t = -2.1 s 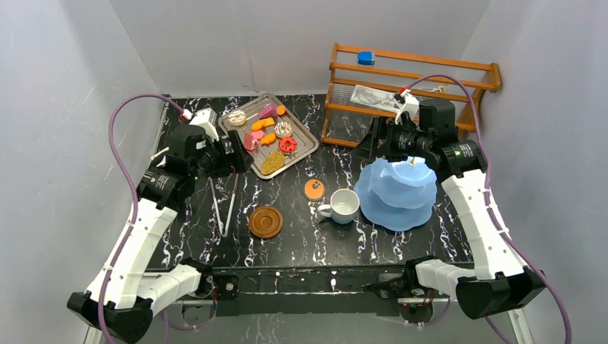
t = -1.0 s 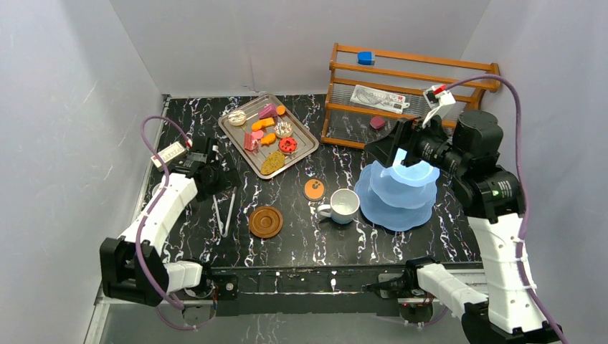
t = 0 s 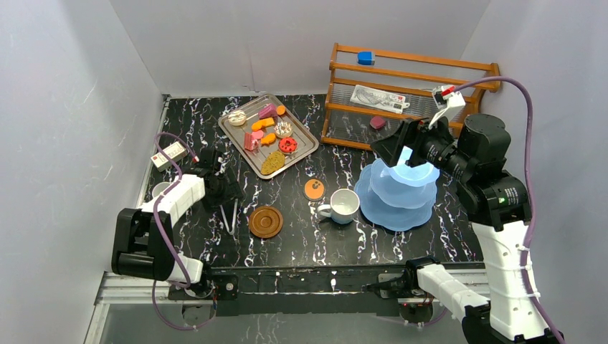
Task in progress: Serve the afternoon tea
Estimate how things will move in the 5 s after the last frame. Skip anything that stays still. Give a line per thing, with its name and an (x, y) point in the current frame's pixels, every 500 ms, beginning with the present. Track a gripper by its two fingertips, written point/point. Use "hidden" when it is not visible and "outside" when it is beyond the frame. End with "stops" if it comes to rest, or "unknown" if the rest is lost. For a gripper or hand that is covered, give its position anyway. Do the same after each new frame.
metal serving tongs: (226, 203) (227, 203) (226, 203) (225, 202) (224, 202) (223, 202) (223, 202) (223, 202) (221, 192) (216, 167) (224, 157)
robot's left gripper: (221, 208)/(239, 200) (218, 204)/(239, 198) (218, 204)/(237, 199) (215, 203)/(230, 198) (212, 204)/(233, 198) (214, 203)/(230, 199) (215, 205)/(232, 200) (217, 205)/(232, 201) (215, 192)/(229, 188) (212, 181)/(225, 177) (223, 158)/(235, 157)

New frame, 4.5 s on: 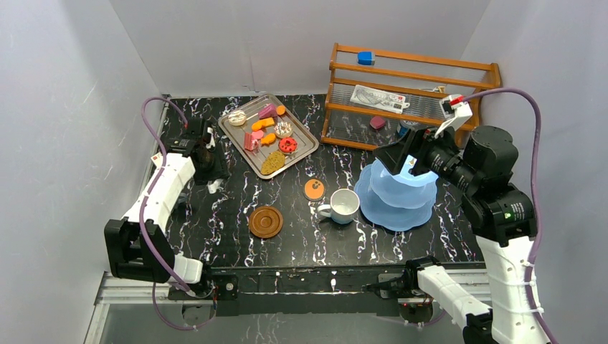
metal serving tongs: (216, 167) (223, 158) (230, 148) (233, 148) (235, 150) (237, 152) (237, 153) (237, 153) (237, 155) (236, 153) (237, 146)
robot's left gripper: (212, 182)/(225, 178) (222, 159)/(234, 157) (224, 149)/(236, 148) (229, 151)/(241, 150) (228, 153)/(240, 152) (231, 155)/(242, 154) (231, 153)/(241, 153) (231, 157)/(240, 156) (233, 158)/(239, 157) (235, 157)/(239, 156) (235, 149)/(239, 149)
robot's right gripper: (373, 148)/(399, 143) (374, 143)/(400, 141) (381, 143)/(408, 139) (383, 146)/(411, 140) (383, 146)/(410, 139) (382, 145)/(410, 138) (385, 150)/(412, 143) stops

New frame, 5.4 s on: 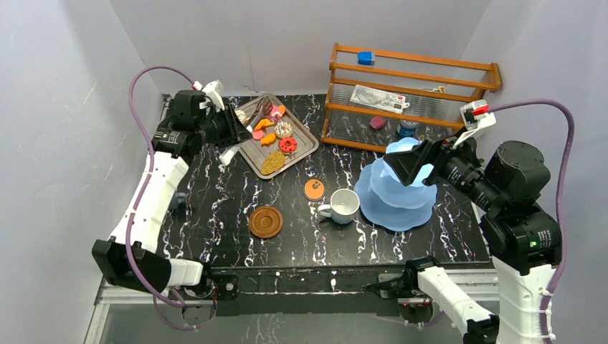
metal serving tongs: (245, 132) (291, 133) (329, 139) (363, 148) (374, 152) (377, 155) (375, 158) (372, 159) (369, 156) (364, 158) (355, 154)
pink cake slice: (275, 114) (333, 115) (377, 124) (410, 139) (420, 143) (421, 144) (419, 146) (418, 146) (416, 147) (405, 152) (405, 151)
robot's left gripper: (247, 137)/(251, 136) (291, 140)/(294, 139) (337, 147)/(340, 146) (363, 157)/(366, 157) (373, 161)/(377, 161) (376, 163)/(379, 163) (372, 168)/(376, 167) (366, 169)/(373, 168) (364, 165)/(371, 165) (359, 167)/(366, 166) (351, 163)/(359, 163)
robot's right gripper: (384, 152)/(411, 145) (389, 149)/(418, 141) (392, 148)/(422, 140) (393, 150)/(422, 141) (394, 150)/(424, 141) (394, 150)/(424, 141) (396, 150)/(425, 141) (396, 150)/(425, 141) (396, 151)/(425, 142) (396, 151)/(425, 142) (393, 153)/(422, 146)

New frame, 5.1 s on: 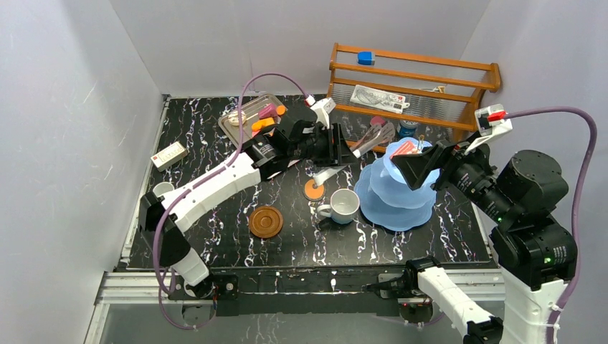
metal serving tongs: (353, 154) (304, 149) (269, 143) (261, 155) (262, 159) (263, 159) (263, 160) (262, 161) (261, 161) (263, 156) (282, 156)
golden-brown flat pastry: hidden hidden (273, 163) (273, 163) (273, 163) (273, 162) (273, 161) (272, 158) (271, 156) (274, 149) (299, 143)
robot's left gripper: (349, 162)/(356, 162) (298, 150)/(307, 151) (252, 146)/(262, 148) (256, 164)/(266, 166) (257, 169)/(268, 171) (257, 169)/(268, 172) (256, 170)/(267, 173) (255, 173)/(266, 176) (255, 174)/(263, 176) (256, 165)/(264, 167) (275, 158)/(282, 159)
robot's right gripper: (393, 153)/(421, 146) (386, 153)/(414, 147) (384, 155)/(412, 149) (382, 160)/(408, 152) (382, 161)/(407, 151) (381, 159)/(406, 149) (381, 159)/(407, 149) (383, 158)/(409, 147) (384, 158)/(410, 147) (383, 158)/(409, 148) (386, 153)/(413, 145)

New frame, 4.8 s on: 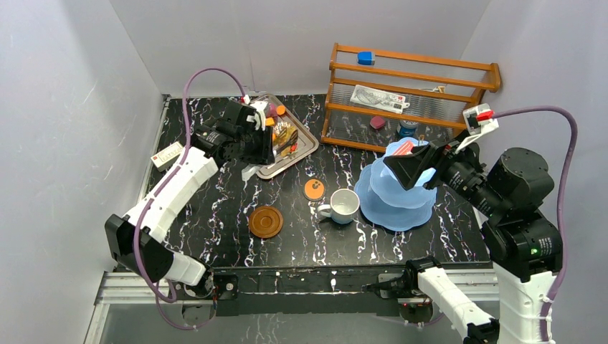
metal serving tongs: (270, 154) (304, 160) (335, 169) (359, 185) (379, 184) (386, 178) (389, 176) (389, 176) (381, 180) (371, 186) (356, 190)
golden-brown flat pastry: (283, 141) (330, 147) (369, 155) (398, 173) hidden (427, 160) (428, 159) (428, 159) (428, 161) (428, 163) (428, 166)
robot's left gripper: (265, 159)/(273, 160) (296, 161)/(302, 162) (329, 176)/(335, 178) (357, 194)/(363, 197) (378, 191)/(385, 194) (386, 185)/(392, 189) (385, 181)/(393, 185) (383, 178)/(393, 184) (384, 181)/(393, 186) (375, 187)/(383, 193) (350, 199)/(358, 205)
robot's right gripper: (384, 155)/(411, 146) (389, 153)/(417, 145) (392, 152)/(420, 143) (396, 149)/(425, 141) (397, 150)/(426, 141) (399, 150)/(428, 141) (401, 150)/(430, 142) (401, 151)/(431, 142) (402, 151)/(432, 142) (401, 152)/(431, 144) (399, 154)/(429, 147)

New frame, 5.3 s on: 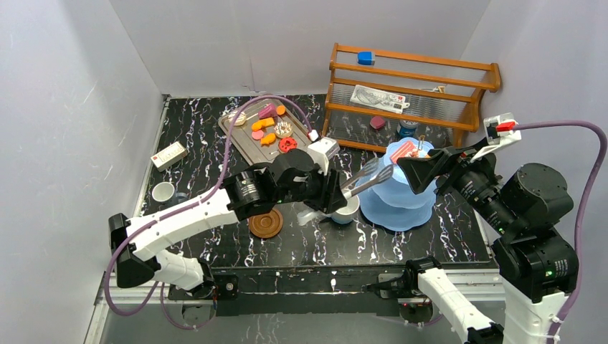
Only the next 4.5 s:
metal serving tongs: (347, 191) (302, 176) (258, 157) (247, 148) (257, 146) stops
robot's left gripper: (336, 196)/(345, 201) (293, 176)/(303, 178) (253, 159)/(263, 159) (243, 156)/(253, 155) (251, 154)/(261, 154) (258, 155)/(267, 155) (254, 158)/(263, 158) (256, 159)/(263, 160) (253, 156)/(260, 157) (254, 152)/(261, 152)
robot's right gripper: (398, 155)/(428, 148) (390, 160)/(419, 153) stops

